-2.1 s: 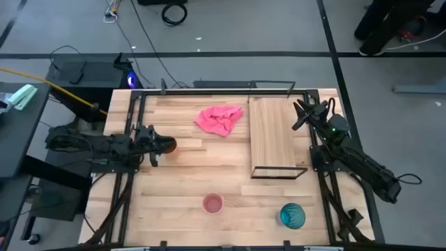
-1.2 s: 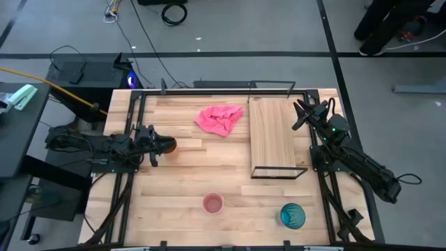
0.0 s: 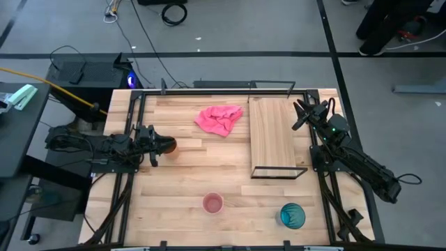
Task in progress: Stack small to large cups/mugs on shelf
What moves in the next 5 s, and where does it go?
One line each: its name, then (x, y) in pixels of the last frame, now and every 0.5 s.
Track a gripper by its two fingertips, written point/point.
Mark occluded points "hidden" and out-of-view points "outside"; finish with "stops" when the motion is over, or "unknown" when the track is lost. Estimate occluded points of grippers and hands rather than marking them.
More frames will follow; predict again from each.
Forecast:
robot's left gripper: (175, 140)/(176, 142) (173, 136)/(173, 138) (155, 120)/(153, 122) (141, 111)/(140, 114) (178, 120)/(179, 123) (196, 156)/(197, 160) (199, 180)/(202, 186) (206, 188)/(209, 195) (206, 194)/(209, 201) (208, 190)/(211, 195) (211, 189)/(211, 189)
robot's right gripper: (294, 102)/(297, 100) (294, 102)/(297, 100) (294, 102)/(297, 100) (294, 102)/(297, 100) (294, 101)/(297, 101) (294, 102)/(296, 101) (292, 104)/(293, 104) (291, 105)/(293, 105) (289, 107)/(291, 106) (302, 94)/(304, 92) (300, 77)/(302, 75)

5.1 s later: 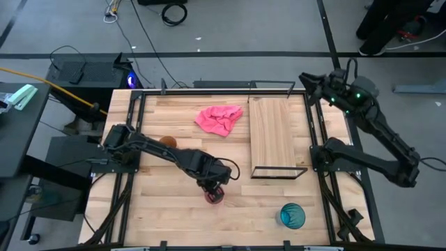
pink plastic cup: (214, 196) (223, 159) (232, 121) (244, 101) (240, 105) (235, 121) (236, 128) (236, 131) (236, 133) (237, 135) (238, 137)
robot's left gripper: (211, 188)/(211, 188) (219, 165)/(219, 165) (225, 113)/(225, 113) (238, 87)/(238, 87) (236, 98)/(236, 98) (231, 119)/(231, 119) (233, 123)/(233, 123) (232, 123)/(232, 123) (232, 128)/(232, 128) (232, 127)/(234, 129) (233, 122)/(236, 126)
robot's right gripper: (298, 75)/(300, 73) (302, 75)/(304, 72) (303, 83)/(306, 81) (300, 87)/(303, 85) (295, 94)/(298, 92) (291, 101)/(294, 99) (285, 107)/(288, 105) (279, 114)/(281, 111) (277, 117)/(279, 113) (277, 116)/(279, 113) (270, 116)/(272, 113)

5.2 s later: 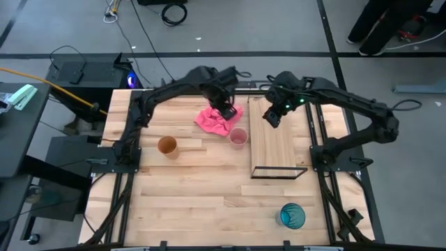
pink plastic cup: (238, 138) (238, 138) (238, 138) (238, 138) (240, 139) (240, 139) (241, 138) (248, 125) (262, 102) (269, 99) (273, 102)
robot's left gripper: (224, 111)/(227, 115) (196, 90)/(200, 92) (184, 79)/(188, 81) (185, 78)/(189, 80) (186, 77)/(190, 79) (187, 77)/(190, 79) (187, 77)/(190, 79) (188, 75)/(191, 77) stops
robot's right gripper: (262, 118)/(264, 115) (249, 126)/(251, 123) (244, 128)/(246, 125) (243, 133)/(245, 130) (243, 137)/(245, 134) (243, 134)/(244, 131) (243, 132)/(243, 132) (245, 119)/(245, 119) (270, 89)/(270, 89) (273, 90)/(273, 90) (277, 95)/(277, 95)

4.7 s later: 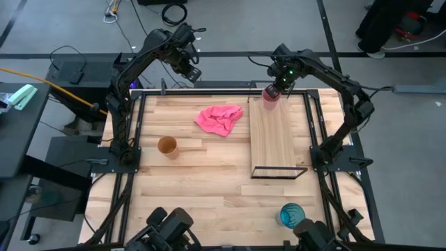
robot's left gripper: (189, 75)/(191, 77) (191, 74)/(193, 75) (192, 75)/(194, 76) (192, 75)/(194, 76) (192, 75)/(194, 76) (187, 80)/(189, 81) (195, 90)/(197, 92) (210, 129)/(212, 131) (210, 156)/(211, 158) (239, 153)/(240, 154) (243, 154)/(243, 155)
robot's right gripper: (275, 92)/(275, 92) (278, 97)/(278, 97) (278, 98)/(278, 97) (276, 99)/(277, 99) (275, 100)/(278, 98) (278, 95)/(281, 93) (281, 96)/(284, 93) (278, 106)/(280, 103) (276, 111)/(278, 107) stops

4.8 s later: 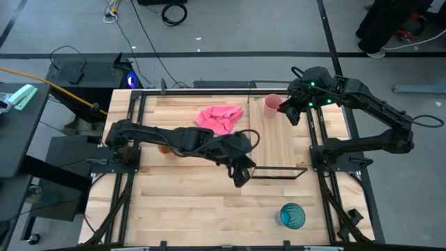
orange plastic cup: (168, 147) (168, 147) (168, 147) (168, 147) (168, 147) (170, 147) (183, 135) (208, 119) (227, 124) (234, 132) (234, 136)
robot's left gripper: (255, 165)/(255, 165) (217, 144)/(217, 144) (167, 138)/(169, 138) (159, 134)/(164, 136) (158, 143)/(162, 145) (162, 142)/(163, 142) (174, 133)/(174, 133) (199, 110)/(199, 110) (221, 117)/(221, 117) (230, 125)/(230, 125) (229, 129)/(229, 129)
robot's right gripper: (277, 111)/(279, 107) (278, 110)/(280, 107) (277, 109)/(279, 106) (277, 110)/(279, 106) (277, 111)/(279, 108) (277, 111)/(279, 108) (277, 111)/(279, 108) (277, 111)/(279, 108) (277, 112)/(279, 108) (274, 113)/(276, 110) (267, 122)/(268, 118)

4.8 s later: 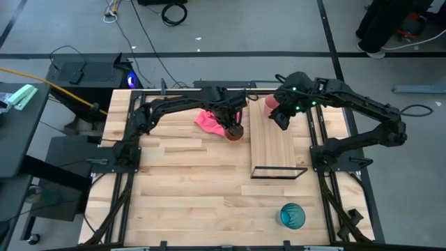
robot's left gripper: (230, 127)/(230, 127) (228, 130)/(229, 130) (228, 130)/(228, 130) (228, 132)/(229, 133) (231, 129)/(234, 132) (221, 114)/(224, 118) (206, 97)/(209, 101) (177, 90)/(181, 93) (170, 118)/(173, 120) (175, 134)/(179, 135) (176, 135)/(179, 136)
robot's right gripper: (269, 118)/(271, 114) (265, 124)/(267, 120) (265, 123)/(267, 119) (265, 123)/(267, 119) (265, 123)/(267, 119) (265, 123)/(267, 120) (265, 123)/(267, 120) (261, 121)/(263, 117) (250, 123)/(251, 119) (242, 130)/(244, 126) (240, 136)/(242, 132)

